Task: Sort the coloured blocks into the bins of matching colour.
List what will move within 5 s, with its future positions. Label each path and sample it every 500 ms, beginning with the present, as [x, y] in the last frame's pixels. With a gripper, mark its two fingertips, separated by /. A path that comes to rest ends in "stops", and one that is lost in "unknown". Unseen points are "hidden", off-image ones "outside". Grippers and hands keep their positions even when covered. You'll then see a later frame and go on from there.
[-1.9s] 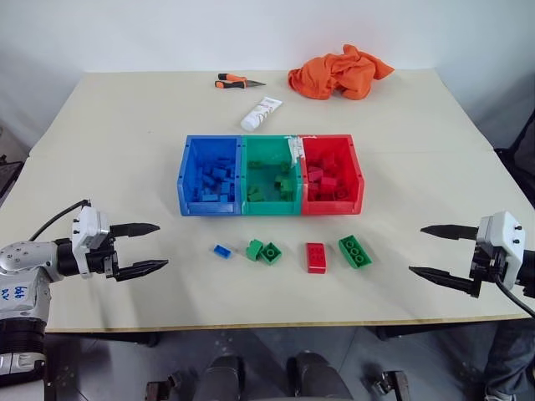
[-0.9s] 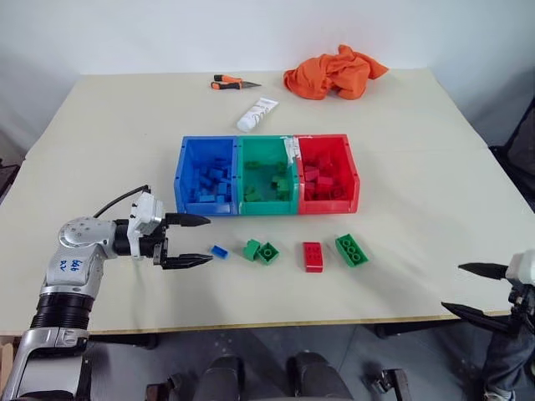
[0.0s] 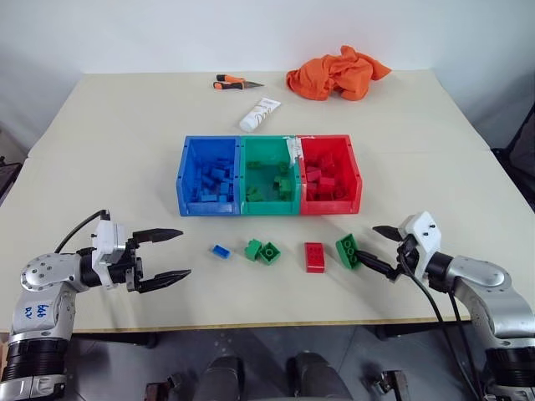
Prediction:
long green block: [349, 251] [355, 251] [362, 256] [348, 258] [344, 259] [337, 253] [331, 249] [327, 248] [326, 247] [320, 245] [314, 239]
red block: [316, 258] [316, 258] [316, 258] [316, 258] [316, 258] [314, 258] [312, 258] [312, 258] [311, 258] [306, 259] [304, 259]
left gripper: [184, 233]/[191, 271] [189, 229]/[198, 267] [195, 228]/[204, 266] [198, 226]/[207, 263] [199, 224]/[209, 261] [197, 225]/[208, 263] stops
right gripper: [372, 228]/[354, 252] [378, 221]/[361, 252] [383, 225]/[368, 258] [377, 221]/[357, 251] [349, 232]/[335, 265] [343, 243]/[335, 266] [343, 245]/[341, 254] [345, 231]/[339, 252] [338, 226]/[329, 259] [326, 229]/[318, 259] [322, 228]/[321, 237]

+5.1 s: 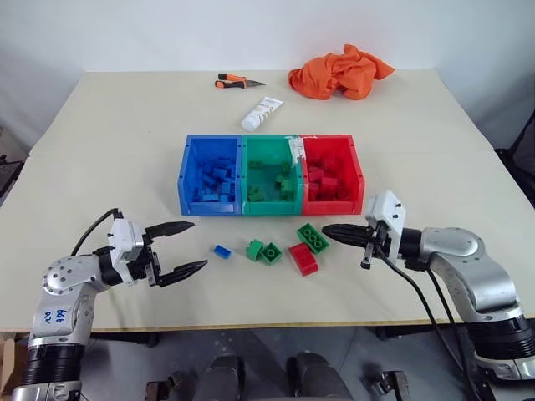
long green block: [313, 238] [313, 238] [310, 236] [308, 233] [295, 227] [294, 227] [294, 227] [294, 228] [298, 226] [314, 249] [327, 267]
right gripper: [322, 228]/[322, 231] [334, 236]/[325, 255] [328, 230]/[314, 256] [314, 222]/[298, 248] [303, 234]/[297, 241] [303, 228]/[298, 236] [285, 213]/[276, 250] [274, 228]/[271, 261] [307, 238]/[298, 272] [316, 246]/[309, 279] [324, 253]/[318, 286]

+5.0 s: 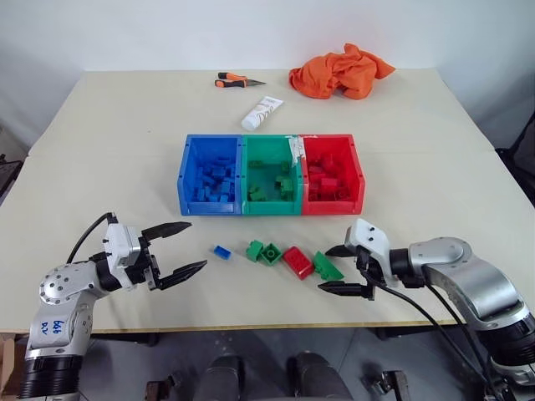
long green block: [327, 267] [329, 255] [323, 165] [270, 179] [262, 181] [266, 181] stops
red block: [298, 261] [298, 261] [298, 261] [293, 262] [294, 262] [297, 262] [298, 262] [300, 262] [312, 251] [342, 165] [333, 170]
left gripper: [192, 224]/[208, 261] [189, 224]/[203, 261] [194, 219]/[206, 256] [190, 221]/[202, 258] [191, 226]/[201, 265] [188, 232]/[196, 271] [187, 236]/[195, 274] [182, 237]/[192, 276] [186, 231]/[196, 270] [192, 226]/[201, 264] [195, 226]/[204, 264]
right gripper: [324, 253]/[318, 286] [333, 251]/[323, 266] [326, 165]/[316, 180] [282, 141]/[267, 170] [299, 173]/[288, 209] [353, 245]/[345, 284] [322, 246]/[315, 283] [295, 245]/[288, 274] [302, 241]/[296, 260] [338, 153]/[325, 170] [339, 153]/[322, 188]

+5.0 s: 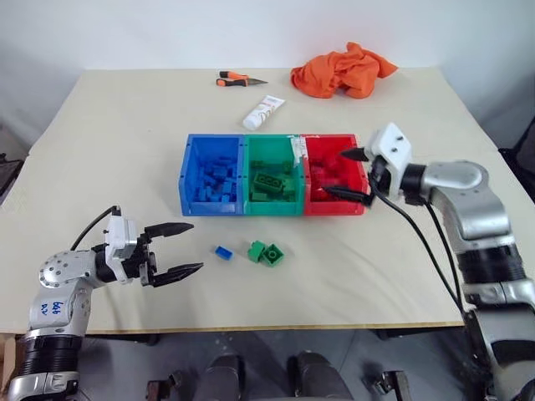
square green block: [273, 255] [275, 255] [274, 254] [272, 254] [277, 244] [280, 217] [269, 188] [261, 165] [264, 166] [267, 166] [270, 166]
left gripper: [195, 226]/[204, 264] [196, 221]/[204, 257] [192, 226]/[202, 263] [189, 230]/[200, 268] [187, 233]/[200, 271] [188, 228]/[201, 266] [192, 223]/[205, 260] [194, 217]/[206, 254] [199, 226]/[215, 264] [226, 226]/[247, 259] [263, 235]/[283, 267]
right gripper: [339, 153]/[322, 188] [386, 247]/[380, 288] [337, 242]/[332, 281] [287, 237]/[285, 273] [272, 230]/[271, 258] [286, 211]/[283, 239] [299, 196]/[294, 231] [327, 199]/[323, 242] [359, 223]/[359, 266] [369, 230]/[370, 272] [369, 230]/[369, 271]

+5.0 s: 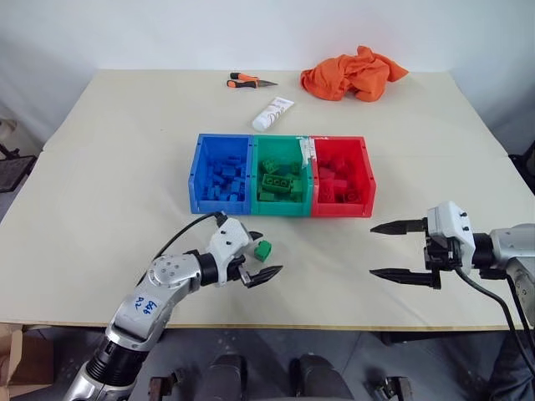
small green block: [262, 251] [272, 227] [282, 203] [288, 191] [283, 194] [286, 195] [283, 194] [283, 194] [285, 194] [283, 194] [280, 194]
small blue block: hidden hidden hidden [234, 250] [231, 250] [232, 250] [229, 251] [228, 246] [221, 192] [222, 175] [219, 178]
left gripper: [263, 235]/[283, 267] [274, 207]/[294, 235] [285, 179]/[304, 203] [293, 149]/[313, 176] [231, 216]/[247, 250] [171, 241]/[187, 275] [225, 236]/[240, 268] [239, 236]/[244, 250] [227, 182]/[235, 194] [223, 156]/[236, 178] [190, 174]/[206, 203]
right gripper: [369, 230]/[369, 271] [376, 225]/[371, 265] [382, 220]/[374, 260] [387, 216]/[376, 255] [385, 211]/[375, 251] [373, 208]/[367, 249] [369, 214]/[366, 255] [376, 216]/[371, 256] [388, 215]/[379, 255] [392, 215]/[381, 254] [401, 216]/[391, 256]

